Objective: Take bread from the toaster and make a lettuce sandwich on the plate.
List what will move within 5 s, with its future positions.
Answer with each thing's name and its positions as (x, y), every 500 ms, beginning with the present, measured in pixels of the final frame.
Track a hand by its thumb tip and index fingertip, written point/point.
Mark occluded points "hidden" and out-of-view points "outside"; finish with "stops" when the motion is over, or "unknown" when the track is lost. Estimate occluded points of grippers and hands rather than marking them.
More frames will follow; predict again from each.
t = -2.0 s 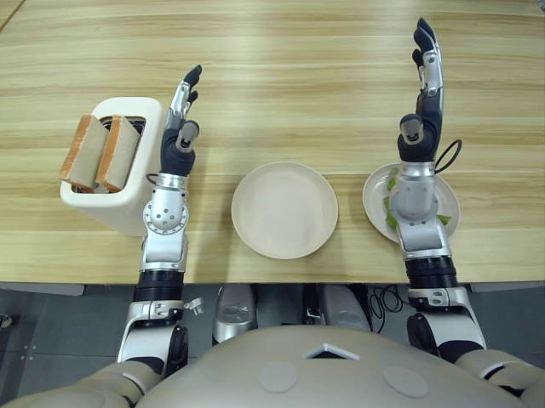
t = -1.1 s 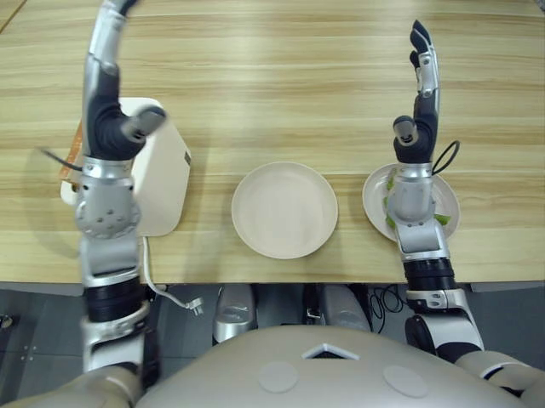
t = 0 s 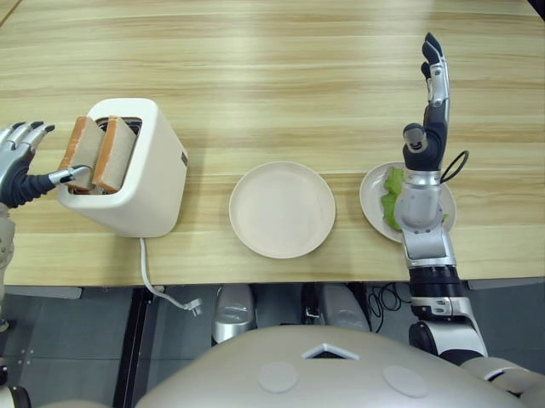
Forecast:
slice of white bread: (88, 156) (88, 156) (89, 156) (93, 159) (92, 155) (84, 134) (78, 102) (80, 74) (100, 48) (236, 100) (296, 178)
left robot hand: (87, 169)/(54, 127) (86, 164)/(49, 121) (96, 165)/(62, 123) (98, 166)/(79, 137) (88, 155)/(77, 136) (70, 127)/(59, 109) (54, 87)/(43, 68) (60, 47)/(47, 30) (84, 10)/(72, 0) (226, 58)/(232, 46) (294, 143)/(299, 137)
right robot hand: (413, 132)/(429, 33) (417, 132)/(431, 33) (424, 130)/(435, 33) (427, 129)/(438, 33) (431, 127)/(443, 33) (429, 127)/(442, 33) (425, 127)/(438, 32) (417, 127)/(430, 31) (411, 127)/(423, 29) (433, 111)/(448, 16) (456, 97)/(470, 1)

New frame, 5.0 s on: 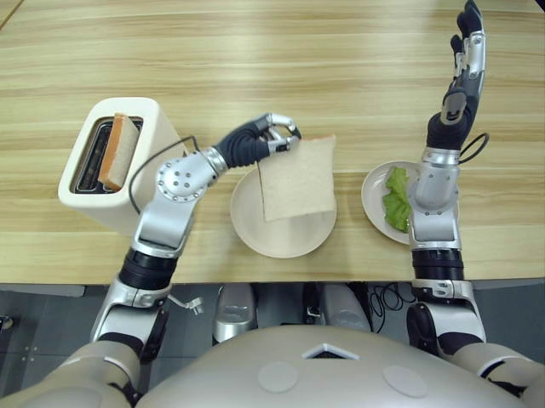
slice of white bread: (296, 178) (286, 197) (284, 205) stops
green lettuce leaf: (412, 201) (412, 201) (414, 204) (415, 206) (415, 206) (415, 206) (420, 200) (414, 189) (363, 190) (313, 192) (287, 199)
glossy greyish plate: (410, 203) (410, 203) (413, 205) (415, 207) (415, 207) (415, 207) (419, 191) stops
left robot hand: (294, 143)/(299, 137) (285, 166)/(287, 161) (283, 177)/(285, 171) (284, 175)/(284, 159) (281, 166)/(281, 139) (278, 153)/(280, 118) (264, 129)/(271, 86) (257, 126)/(262, 86) (245, 119)/(249, 78) (233, 112)/(236, 70) (228, 109)/(231, 68)
right robot hand: (456, 97)/(470, 1) (459, 94)/(473, 0) (452, 110)/(462, 26) (432, 173)/(433, 110) (419, 227)/(413, 180) (423, 232)/(418, 188) (434, 210)/(417, 178) (437, 188)/(426, 173) (386, 188)/(374, 173) (335, 188)/(321, 173) (307, 192)/(293, 178)

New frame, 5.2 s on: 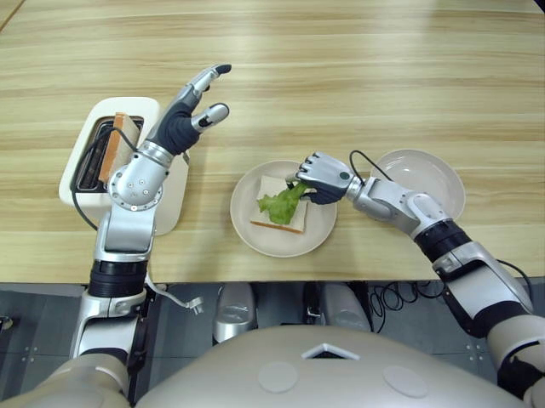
slice of white bread: (119, 154) (119, 154) (119, 154) (119, 154) (117, 155) (114, 156) (110, 152) (101, 129) (96, 107) (166, 115) (250, 160)
green lettuce leaf: (284, 203) (281, 199) (279, 194) stops
left robot hand: (227, 110)/(231, 68) (229, 110)/(232, 67) (230, 110)/(233, 68) (191, 112)/(177, 58) (149, 131)/(121, 81) (123, 163)/(92, 130) (111, 156)/(94, 134) (95, 116)/(80, 97) (81, 77)/(70, 63) (148, 76)/(142, 66) (241, 125)/(238, 118)
right robot hand: (301, 196)/(288, 182) (301, 200)/(288, 180) (298, 206)/(281, 166) (307, 201)/(289, 152) (315, 192)/(301, 133) (320, 183)/(311, 115) (318, 184)/(309, 116) (317, 184)/(309, 117) (316, 184)/(308, 117) (319, 178)/(314, 109) (330, 169)/(328, 97)

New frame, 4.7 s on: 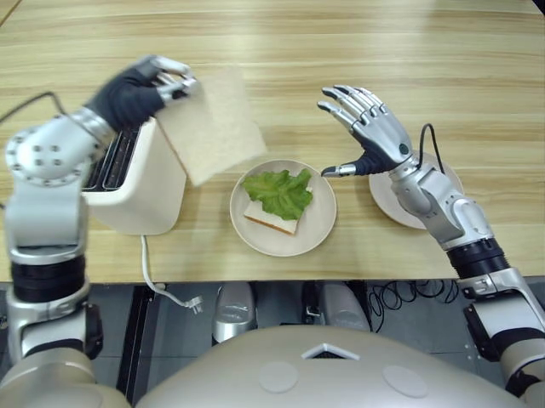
slice of white bread: (277, 204) (277, 204) (277, 204) (277, 204) (277, 204) (279, 207) (280, 208) (280, 208) (280, 207) (277, 204) (274, 191)
slice of white bread: (209, 126) (278, 183) (281, 189) (283, 192) (283, 193) (284, 194) (284, 195) (284, 195) (283, 194) (281, 191) (276, 178)
beige plate: (284, 209) (284, 209) (284, 209) (284, 209) (284, 209) (284, 209) (285, 209) (286, 209) (287, 208) (284, 205) (280, 192)
left robot hand: (194, 85)/(189, 75) (272, 152)/(271, 146) (277, 164)/(273, 157) (278, 170)/(274, 163) (277, 172)/(274, 165) (279, 158)/(274, 138) (265, 186)/(263, 167) (247, 224)/(250, 210) (233, 256)/(242, 246) (242, 263)/(249, 254) (249, 254)/(255, 245)
right robot hand: (322, 173)/(318, 105) (336, 167)/(335, 92) (327, 213)/(306, 142) (313, 255)/(282, 197) (307, 264)/(279, 216) (308, 263)/(281, 220) (321, 260)/(298, 227) (336, 256)/(318, 236) (346, 254)/(332, 244) (336, 259)/(323, 248) (325, 248)/(314, 237)

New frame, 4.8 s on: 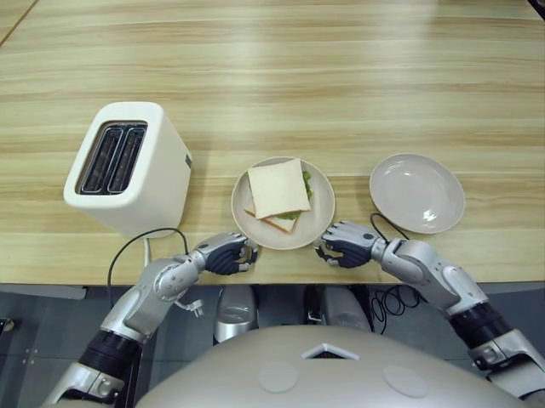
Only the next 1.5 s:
slice of white bread: (276, 201) (270, 175) (264, 148) (261, 133)
slice of white bread: (279, 189) (272, 163) (264, 136) (260, 121)
green lettuce leaf: (280, 193) (273, 166) (266, 140) (262, 124)
beige plate: (283, 203) (276, 175) (269, 147) (265, 130)
left robot hand: (248, 267)/(254, 258) (252, 235)/(256, 224) (256, 202)/(259, 190) (258, 183)/(261, 170)
right robot hand: (330, 262)/(318, 251) (318, 227)/(309, 216) (307, 192)/(300, 181) (300, 171)/(295, 160)

